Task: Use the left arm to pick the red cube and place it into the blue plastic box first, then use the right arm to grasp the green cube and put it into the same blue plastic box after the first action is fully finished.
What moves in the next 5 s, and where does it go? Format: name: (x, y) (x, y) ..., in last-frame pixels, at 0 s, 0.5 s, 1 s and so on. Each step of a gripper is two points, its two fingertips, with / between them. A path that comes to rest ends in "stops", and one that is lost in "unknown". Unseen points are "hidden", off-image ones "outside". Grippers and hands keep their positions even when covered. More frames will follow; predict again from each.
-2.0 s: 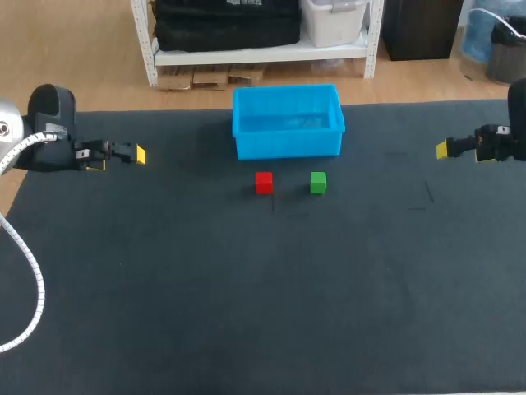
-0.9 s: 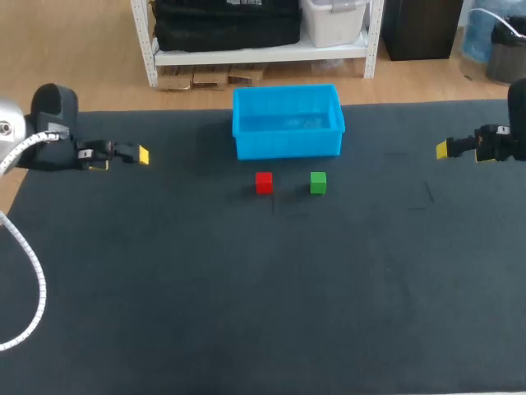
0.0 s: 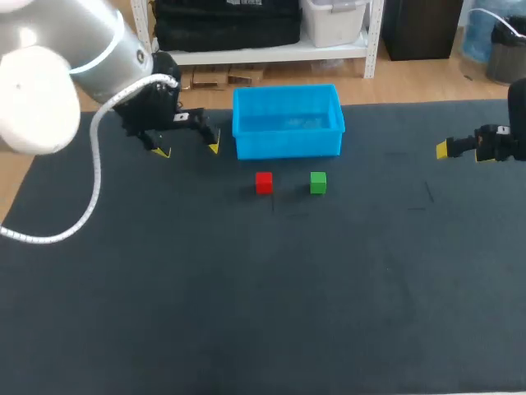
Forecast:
robot's left gripper: (168, 153)/(212, 150) (169, 150)/(214, 148) (188, 150)/(235, 148) (210, 159)/(254, 157) (217, 174)/(260, 171) (215, 177)/(258, 175) (219, 177)/(261, 175) (219, 180)/(261, 178) (219, 175)/(262, 174) (226, 177)/(268, 175) (232, 177)/(274, 175)

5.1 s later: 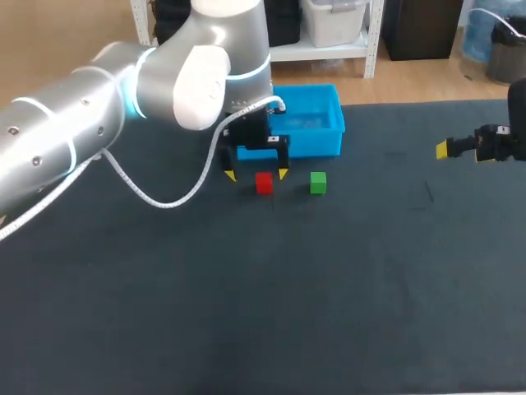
red cube: (264, 183) (264, 183) (264, 181) (264, 178) (262, 169) (253, 141) (242, 135) (233, 125) (236, 119) (246, 110) (254, 110)
robot's left gripper: (234, 178)/(277, 177) (239, 179)/(281, 178) (241, 184)/(283, 182) (255, 184)/(269, 183) (255, 171)/(269, 170) (245, 138)/(260, 138) (235, 134)/(250, 136) (226, 122)/(240, 124) (228, 119)/(242, 120) (240, 107)/(253, 108) (250, 108)/(263, 109)

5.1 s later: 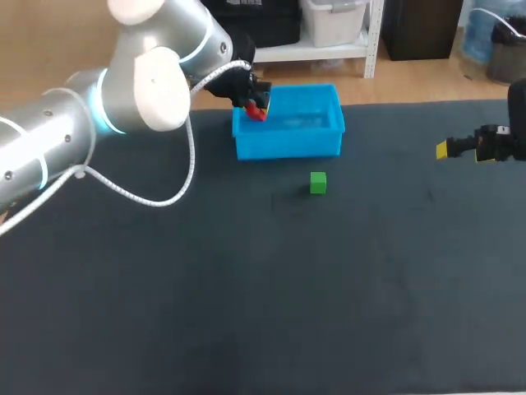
robot's left gripper: (251, 110)/(264, 110) (257, 116)/(269, 117) (257, 116)/(270, 117) (256, 122)/(269, 122) (246, 117)/(278, 119) (236, 91)/(275, 94) (213, 91)/(255, 91) (183, 131)/(225, 133) (158, 173)/(199, 176) (151, 177)/(191, 182) (151, 178)/(188, 186)

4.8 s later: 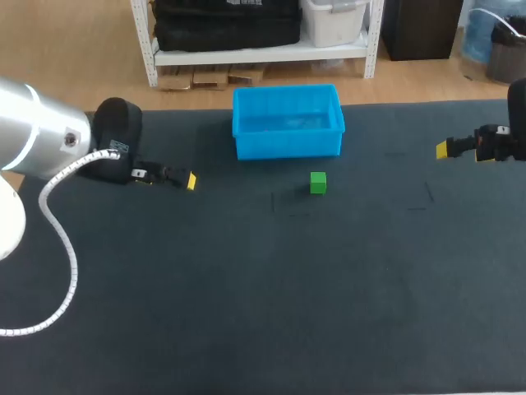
robot's right gripper: (439, 155)/(476, 158) (435, 153)/(472, 154) (393, 149)/(435, 146) (347, 160)/(393, 158) (343, 157)/(390, 155) (342, 162)/(390, 158) (318, 157)/(364, 157) (298, 169)/(343, 168) (297, 175)/(341, 175) (302, 180)/(344, 179) (302, 185)/(344, 183)

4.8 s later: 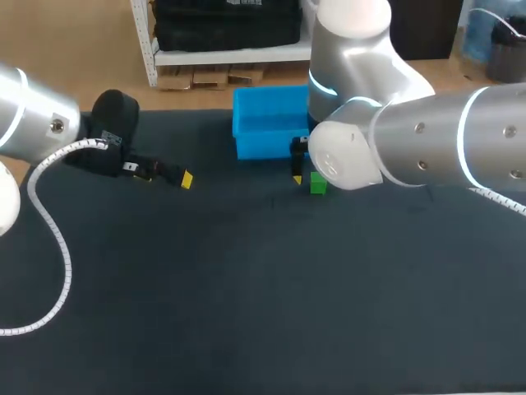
green cube: (318, 183) (320, 180) (323, 173) (329, 142) (343, 127) (334, 123) (321, 114) (307, 100) hidden hidden hidden
robot's right gripper: (302, 183)/(344, 181) (307, 187)/(335, 186) (314, 179)/(329, 178) (319, 145)/(334, 145) (332, 125)/(347, 127) (323, 126)/(338, 128) (311, 114)/(325, 115) (298, 103)/(312, 103) (285, 100)/(298, 100) (283, 110)/(296, 109) (285, 115)/(299, 113)

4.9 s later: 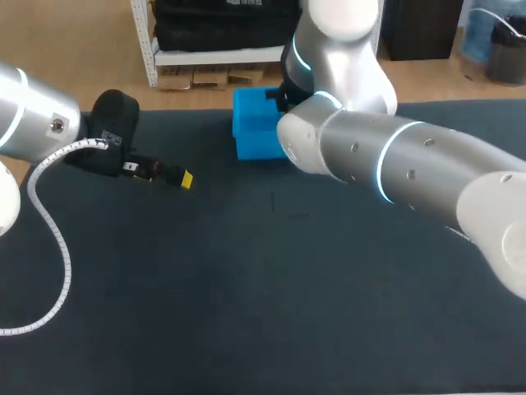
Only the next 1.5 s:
robot's right gripper: (285, 113)/(298, 111) (289, 121)/(302, 119) (282, 116)/(310, 114) (278, 103)/(318, 103)

